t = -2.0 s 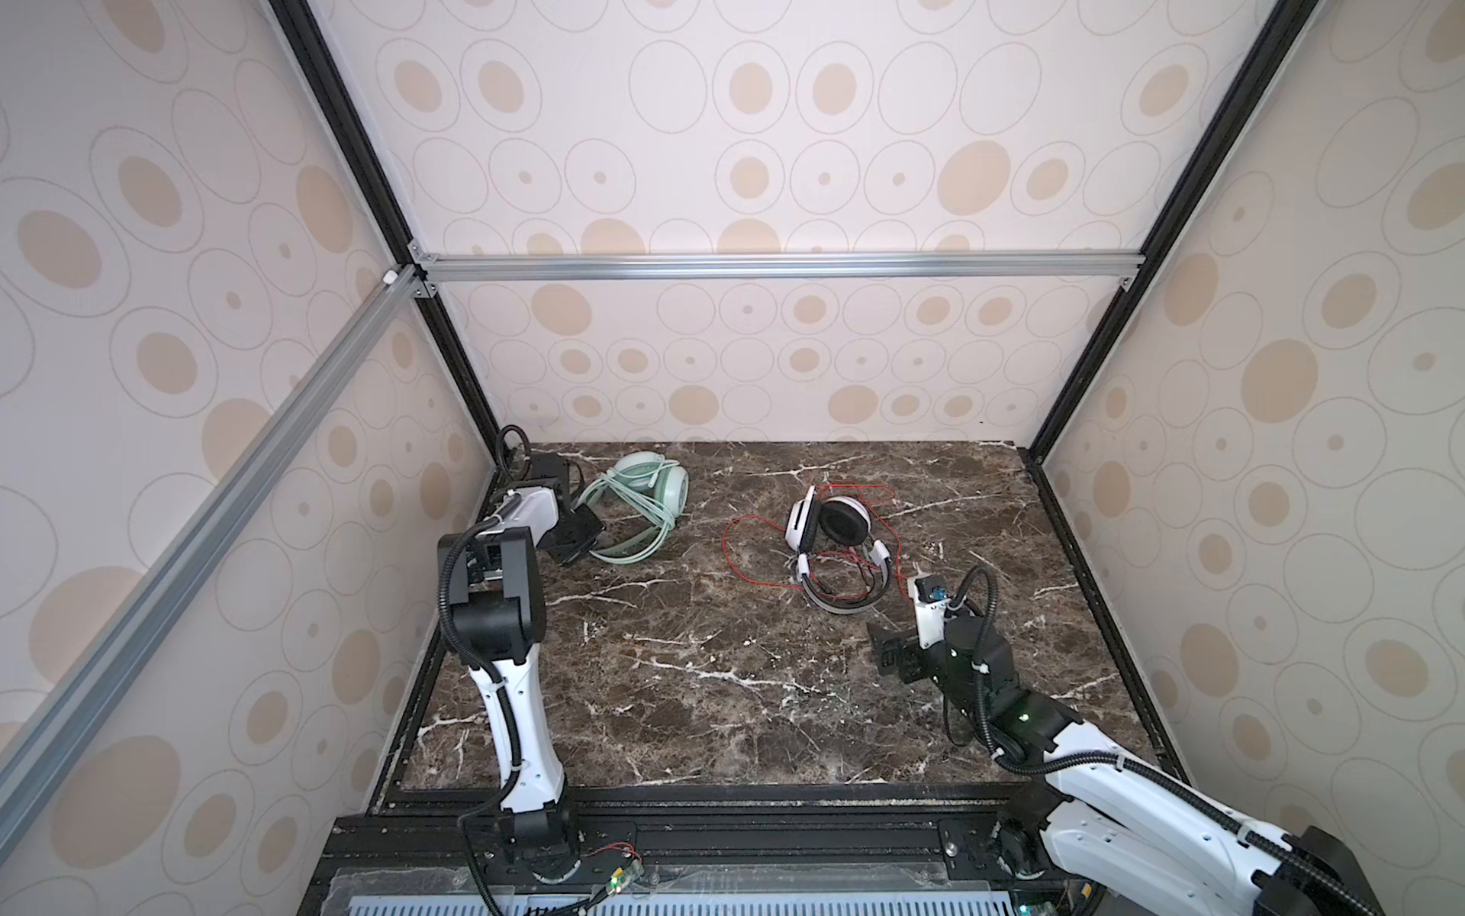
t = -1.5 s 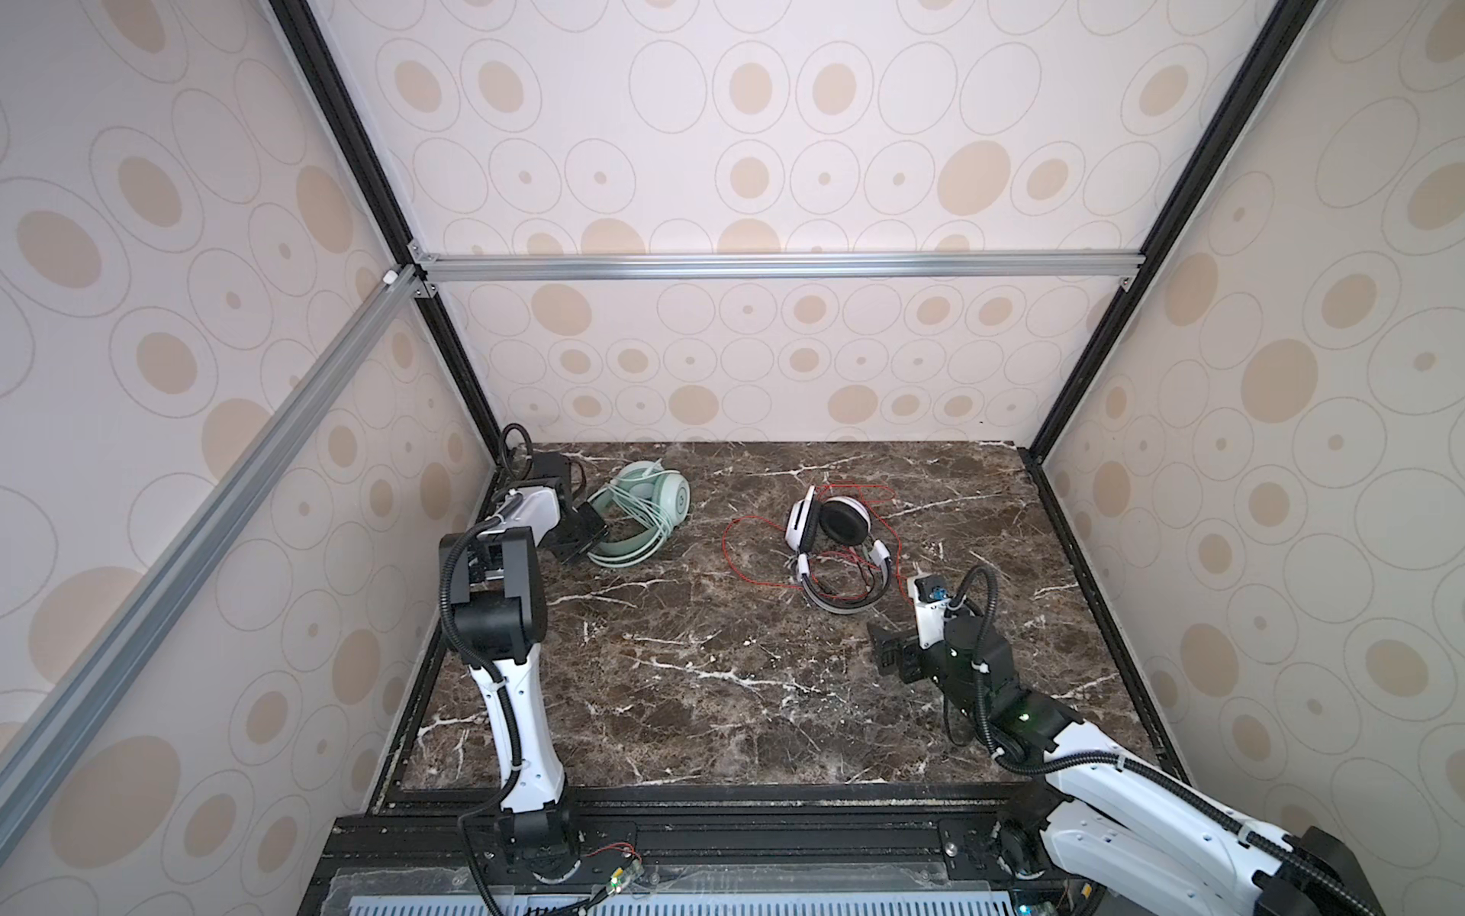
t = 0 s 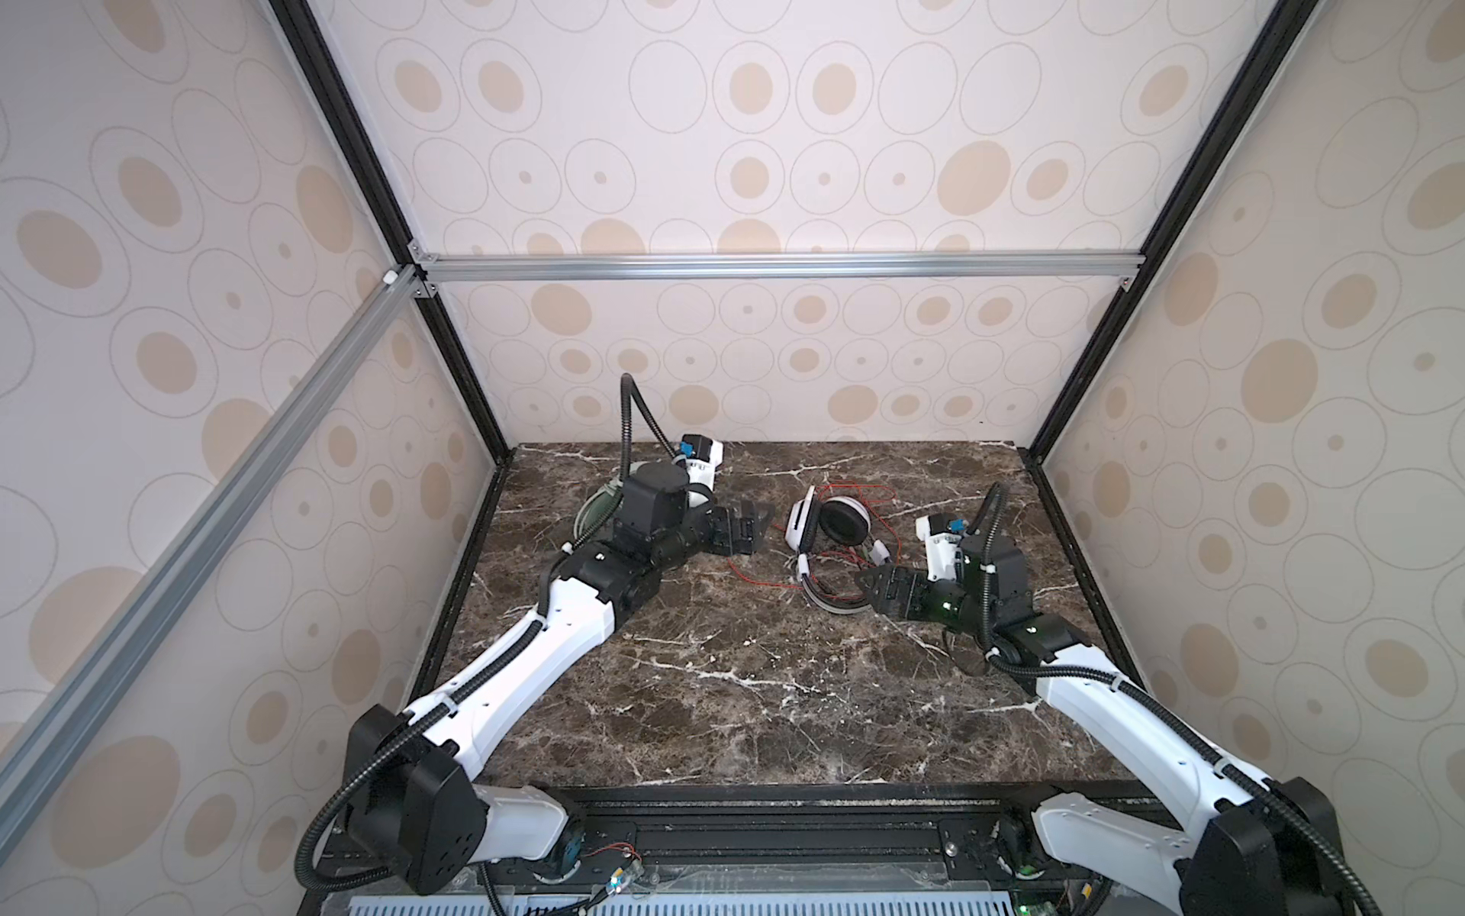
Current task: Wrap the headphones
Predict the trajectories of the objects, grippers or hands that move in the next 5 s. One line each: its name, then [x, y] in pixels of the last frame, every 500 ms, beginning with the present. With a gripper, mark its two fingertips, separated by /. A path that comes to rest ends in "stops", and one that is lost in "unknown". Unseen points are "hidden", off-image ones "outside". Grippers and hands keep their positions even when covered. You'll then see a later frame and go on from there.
robot's left gripper: [721, 504]/[772, 508] [751, 502]/[800, 492] [784, 489]/[828, 480] [811, 489]/[842, 487] [813, 505]/[838, 502] [786, 503]/[811, 499] [778, 504]/[804, 501] [779, 501]/[805, 497] [783, 501]/[811, 493] [841, 489]/[881, 488] [804, 468]/[863, 485]
robot's right gripper: [858, 576]/[899, 580] [776, 525]/[828, 516] [748, 495]/[808, 480] [753, 491]/[811, 480] [752, 485]/[802, 477] [732, 480]/[777, 468] [727, 480]/[770, 466] [725, 475]/[769, 462] [750, 459]/[785, 451] [842, 464]/[886, 467] [943, 509]/[1012, 521]

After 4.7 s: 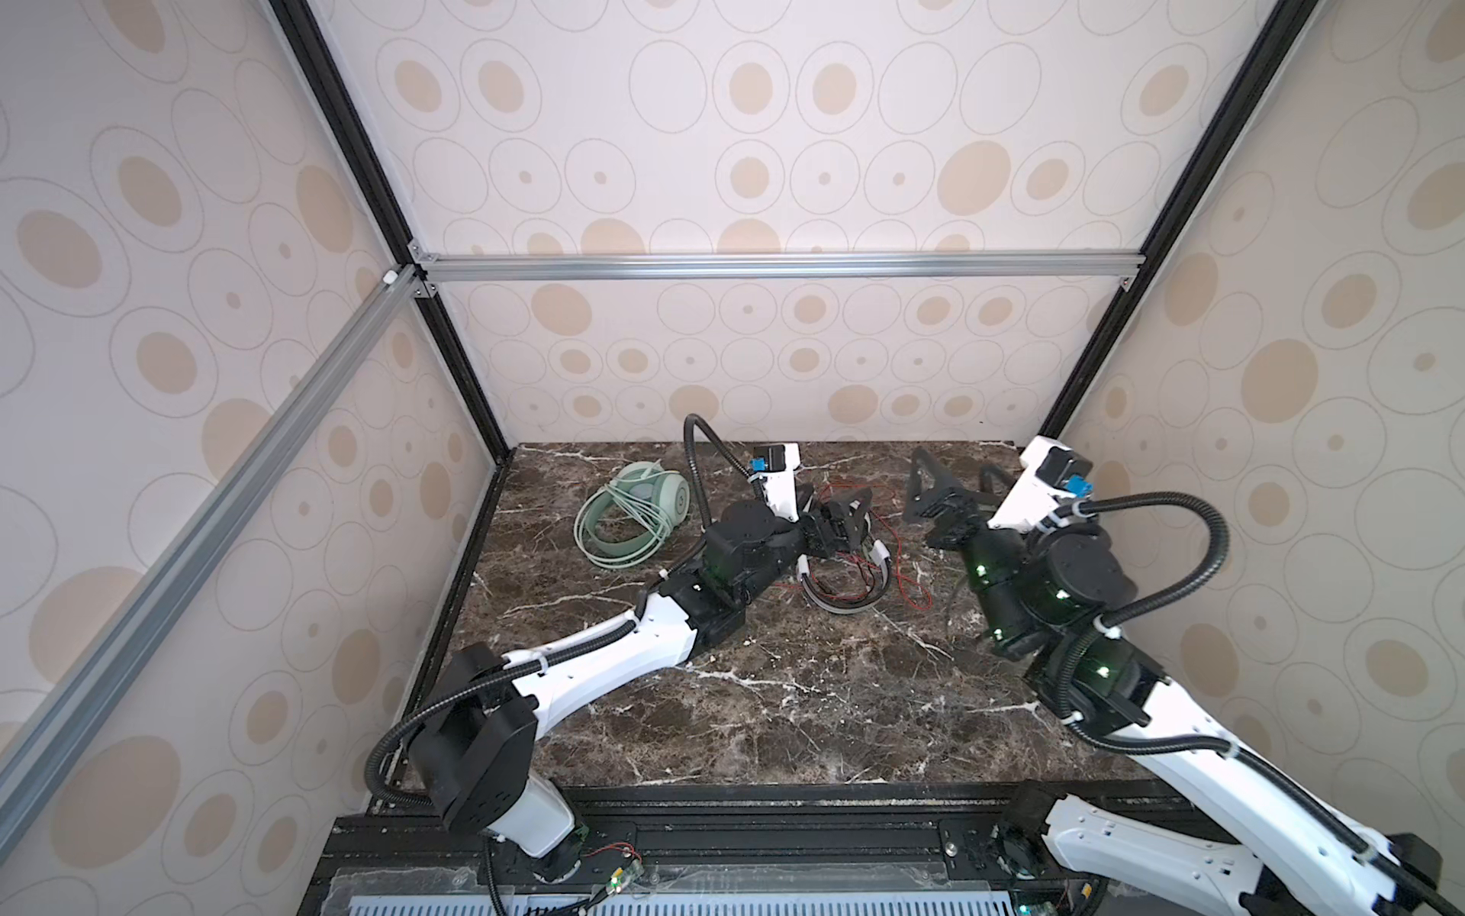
white and black headphones: [838, 547] [838, 547] [838, 547] [838, 547] [838, 547] [838, 547] [838, 547] [838, 547] [831, 548] [822, 540] [822, 519]
robot's left gripper: [819, 489]/[868, 492] [791, 469]/[850, 488] [748, 488]/[805, 511] [723, 485]/[775, 499] [728, 492]/[780, 506] [752, 497]/[805, 519] [757, 498]/[808, 521] [759, 499]/[810, 523] [759, 500]/[810, 523] [752, 503]/[807, 526] [744, 500]/[801, 519]
robot's right gripper: [917, 450]/[977, 463] [920, 536]/[987, 545] [877, 535]/[935, 533] [840, 509]/[888, 506] [834, 506]/[880, 497] [836, 518]/[880, 504] [829, 521]/[863, 510] [822, 512]/[855, 499] [825, 521]/[849, 511] [849, 512]/[866, 510] [868, 503]/[887, 506]

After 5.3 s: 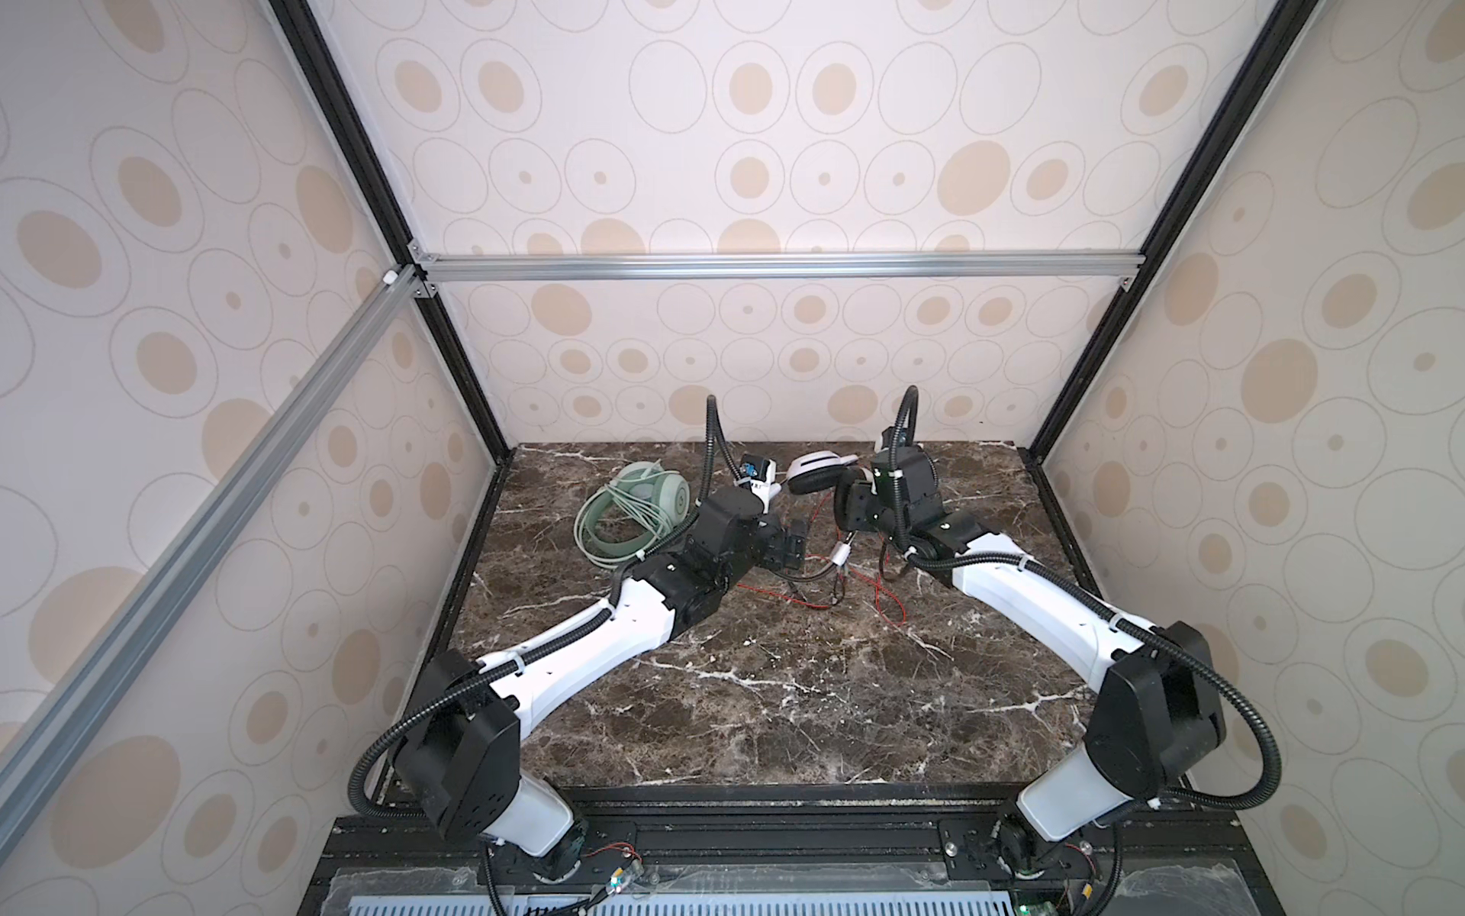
white and black headphones: [815, 511] [817, 495] [816, 490] [815, 495] [815, 508] [804, 521] [776, 536] [785, 534] [779, 503] [760, 479] [738, 486]
robot's left gripper: [751, 509]/[807, 519] [743, 524]/[796, 521] [753, 533]/[787, 524] [766, 522]/[768, 521] [747, 528]/[749, 528] [721, 520]/[722, 520] [685, 546]/[687, 545] [695, 537]/[696, 536] [688, 526]/[690, 525] [672, 508]/[673, 507] [657, 511]/[659, 511]
robot's right gripper: [854, 490]/[874, 492] [860, 473]/[882, 475] [866, 467]/[888, 471] [850, 476]/[876, 480] [959, 475]/[1008, 479] [908, 574]/[935, 586] [872, 595]/[891, 605] [863, 605]/[887, 614] [866, 596]/[892, 596] [868, 591]/[888, 587] [858, 618]/[877, 617]

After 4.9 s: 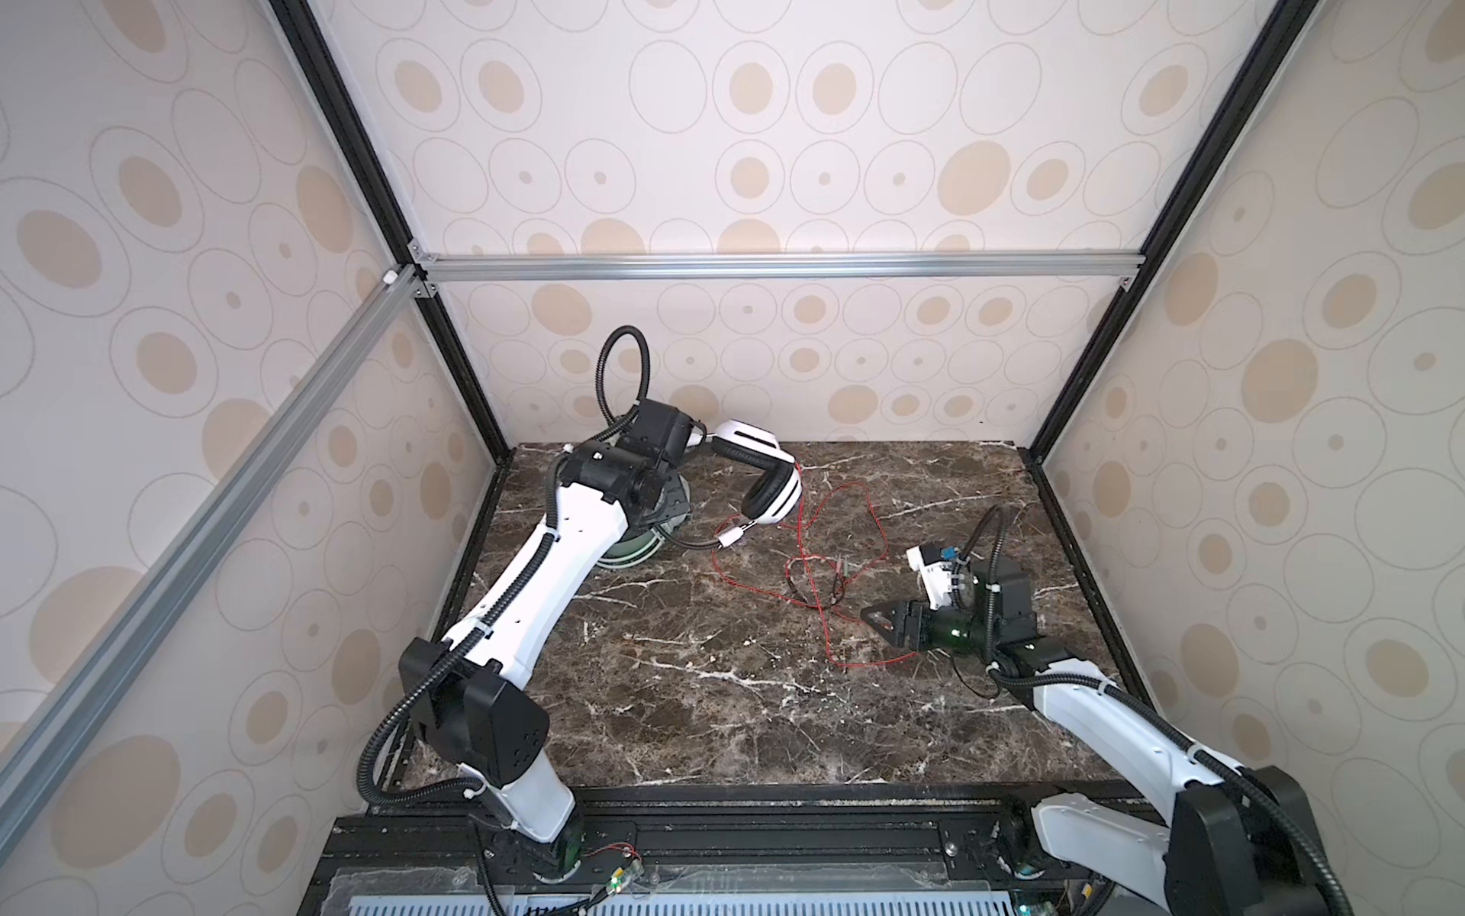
white and black headphones: [735, 481] [751, 508] [741, 493] [740, 495] [738, 502] [731, 519] [732, 526] [706, 519] [728, 534] [785, 577] [828, 609]
robot's left gripper: [652, 507]/[654, 506] [664, 527]/[666, 526] [655, 510]/[656, 509] [657, 513]/[658, 513] [658, 513]/[660, 512] [650, 531]/[652, 531] [648, 537]/[650, 536] [613, 527]/[614, 526] [629, 531]/[631, 531] [702, 554]/[704, 555] [755, 578]/[756, 578]
robot's right gripper: [863, 612]/[882, 610] [819, 635]/[839, 634] [826, 646]/[839, 645] [826, 653]/[836, 651] [822, 655]/[824, 655] [870, 590]/[870, 590] [847, 593]/[847, 592] [881, 612]/[882, 612] [885, 588]/[885, 588] [845, 581]/[845, 581] [878, 532]/[879, 531]

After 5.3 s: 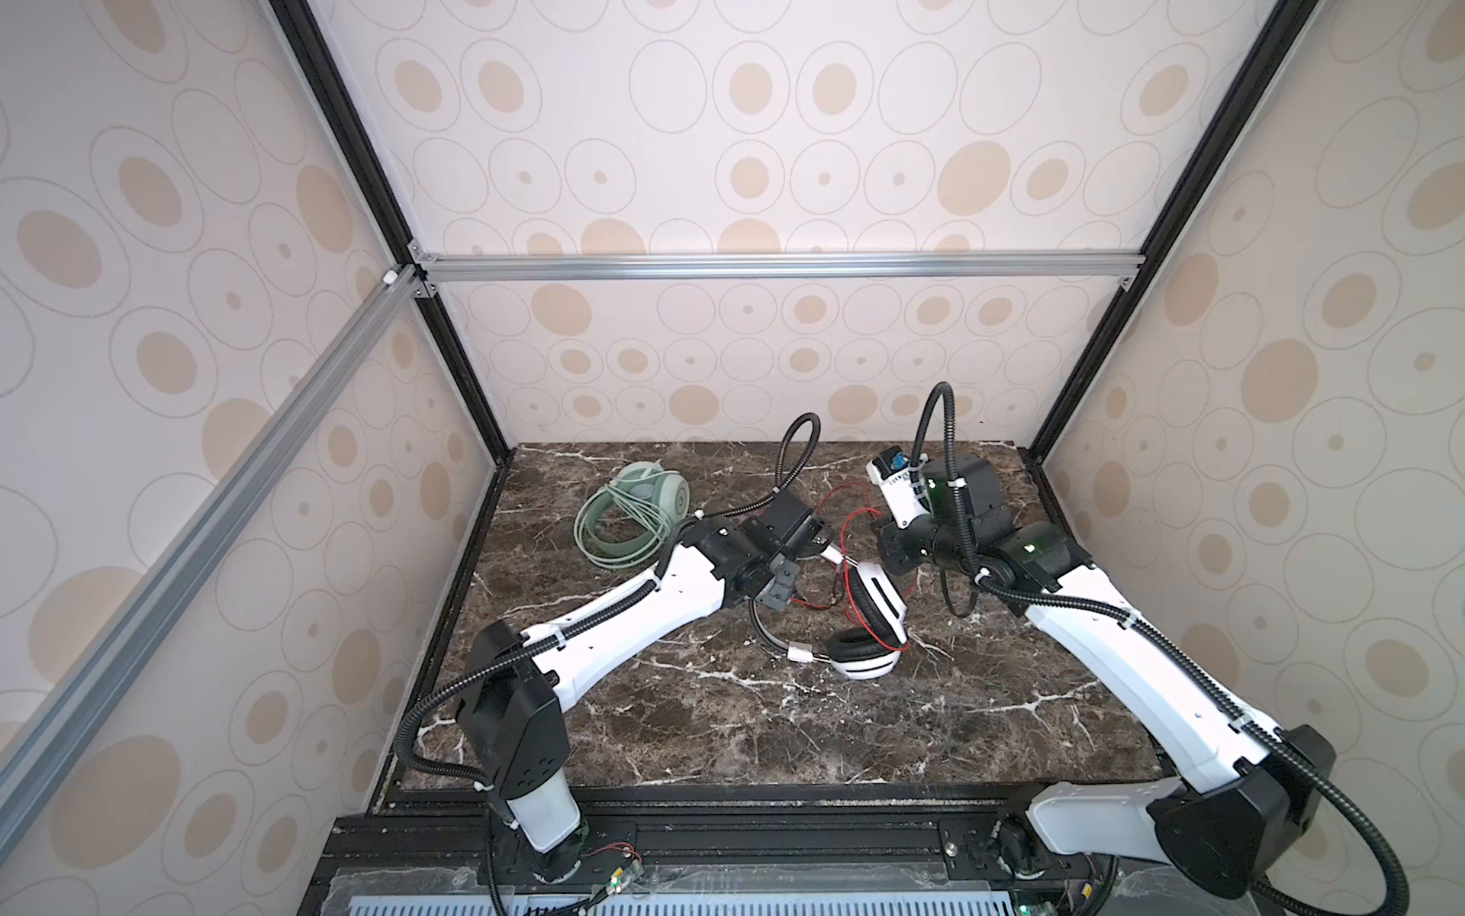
white and black headphones: [840, 616] [866, 560] [833, 531] [806, 521] [807, 512] [803, 506] [792, 498] [777, 500] [780, 512] [794, 526] [808, 540]
red headphone cable: [854, 577] [859, 562] [833, 552] [815, 550] [812, 550] [809, 550] [807, 552] [802, 553] [807, 546] [820, 535] [833, 524]
robot's left gripper: [763, 575]/[764, 576] [771, 555]/[772, 555] [749, 498]/[751, 498] [727, 509]/[728, 509] [723, 500]/[725, 500] [717, 498]/[719, 498] [706, 502]/[708, 502] [692, 503]/[694, 503] [690, 514]/[691, 514] [702, 523]/[704, 522] [725, 529]/[727, 529]
robot's right gripper: [875, 524]/[875, 524] [857, 530]/[874, 525] [879, 575]/[921, 560] [856, 617]/[890, 609] [841, 582]/[876, 580] [843, 563]/[856, 562] [851, 582]/[852, 582] [856, 633]/[857, 632] [861, 587]/[861, 587] [870, 506]/[874, 503] [904, 430]/[922, 424]

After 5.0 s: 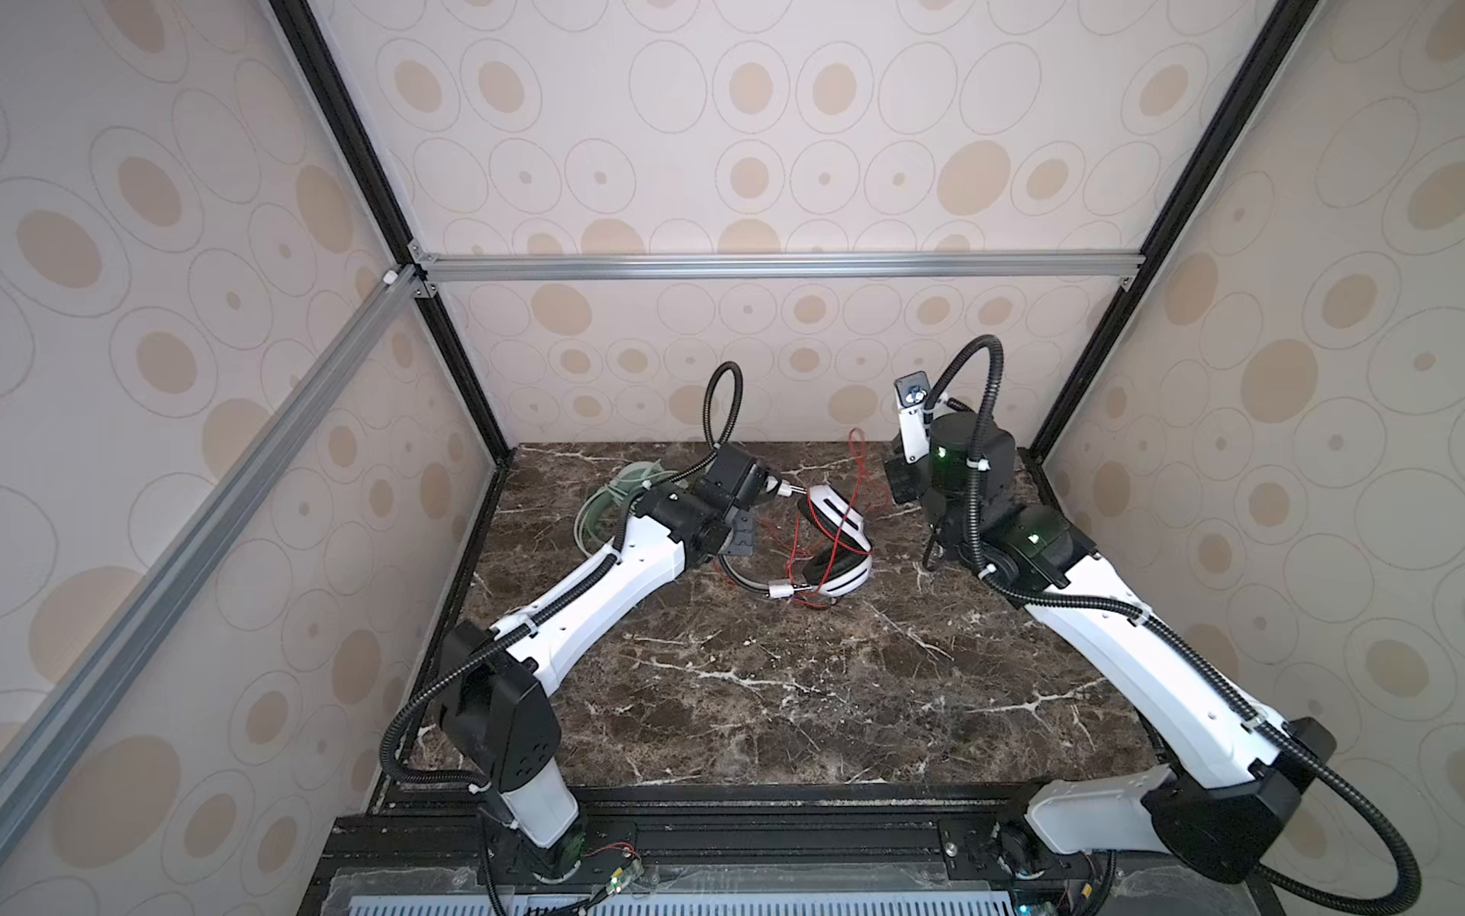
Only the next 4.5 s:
white and black headphones: [808, 540] [815, 548] [821, 556] [825, 547] [827, 536] [829, 525] [833, 448] [833, 403] stops
red headphone cable: [833, 524] [842, 560] [850, 595] [834, 597] [815, 584] [815, 577] [813, 521] [816, 495] [834, 488] [849, 474]
robot's left gripper: [725, 529]/[727, 529] [762, 547]/[764, 547] [750, 543]/[752, 543] [730, 514]/[732, 514] [740, 514]/[742, 514] [743, 516]/[745, 516] [741, 477]/[742, 477] [738, 428]/[740, 428] [723, 408]/[725, 407] [744, 443]/[745, 442]
robot's right gripper: [904, 430]/[921, 424] [871, 460]/[891, 453] [915, 554]/[942, 549] [871, 636]/[907, 631] [828, 622]/[856, 615] [804, 578]/[823, 574] [825, 535]/[825, 535] [883, 317]/[883, 317] [896, 460]/[897, 460] [916, 371]/[916, 371]

